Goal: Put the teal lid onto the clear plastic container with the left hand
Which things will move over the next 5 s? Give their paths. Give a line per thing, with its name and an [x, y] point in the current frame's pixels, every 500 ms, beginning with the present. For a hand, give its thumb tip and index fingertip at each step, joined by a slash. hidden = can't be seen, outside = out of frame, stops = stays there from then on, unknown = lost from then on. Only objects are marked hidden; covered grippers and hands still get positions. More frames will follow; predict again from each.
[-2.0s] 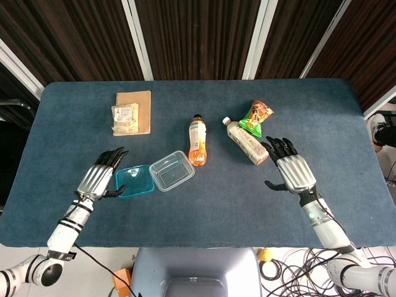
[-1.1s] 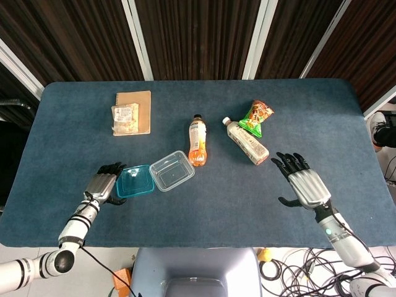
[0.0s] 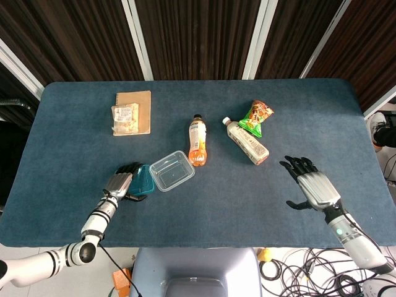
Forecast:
teal plastic lid: [135, 181] [135, 180] [132, 178] [126, 181] [122, 178] [128, 162] [155, 159] [170, 161] [176, 164] [175, 166] [176, 170]
left robot hand: [147, 196]/[143, 163] [146, 195]/[141, 162] [143, 192]/[137, 160] [135, 195]/[129, 165] [129, 193]/[127, 164] [137, 178]/[131, 148] [166, 173]/[154, 142] [181, 175]/[166, 142] [188, 177]/[171, 144] [189, 176]/[174, 145] [192, 182]/[181, 149]
right robot hand: [286, 202]/[279, 162] [288, 202]/[282, 161] [288, 202]/[282, 161] [287, 203]/[280, 163] [285, 204]/[277, 164] [286, 203]/[279, 163] [291, 201]/[285, 161] [294, 200]/[289, 160] [297, 200]/[292, 160] stops

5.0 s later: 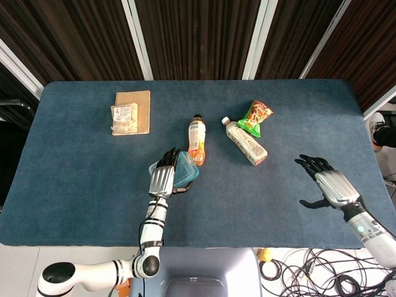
left robot hand: [192, 182]/[181, 149] [187, 181]/[180, 146] [185, 181]/[178, 146] [189, 183]/[182, 148] [189, 181]/[181, 147] [189, 181]/[181, 147] [192, 187]/[186, 152] [197, 195]/[193, 160] [198, 199]/[195, 164] stops

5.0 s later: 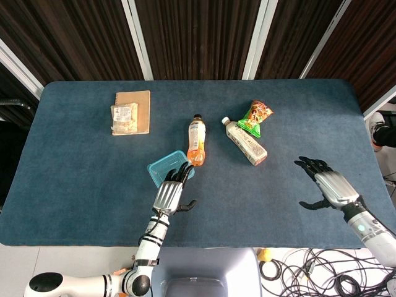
left robot hand: [196, 200]/[193, 165] [192, 188]/[186, 160] [184, 184]/[178, 158] [184, 188]/[179, 161] [182, 178]/[177, 150] [174, 174]/[170, 148] [184, 175]/[182, 150] [183, 176]/[181, 152] [184, 177]/[183, 152] [165, 179]/[163, 153] [169, 183]/[168, 157]

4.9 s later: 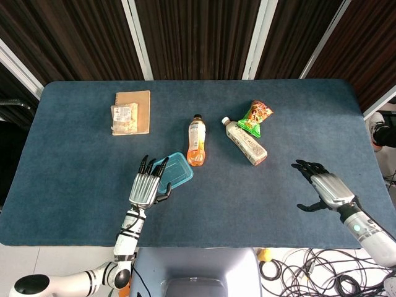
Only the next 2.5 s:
left robot hand: [170, 183]/[168, 157] [168, 183]/[166, 158] [168, 184]/[166, 159] [167, 183]/[165, 159] [164, 185]/[161, 160] [145, 189]/[140, 157]
right robot hand: [297, 205]/[291, 165] [298, 205]/[292, 165] [298, 205]/[292, 165] [298, 205]/[292, 165] [302, 204]/[297, 164] [310, 205]/[307, 163]

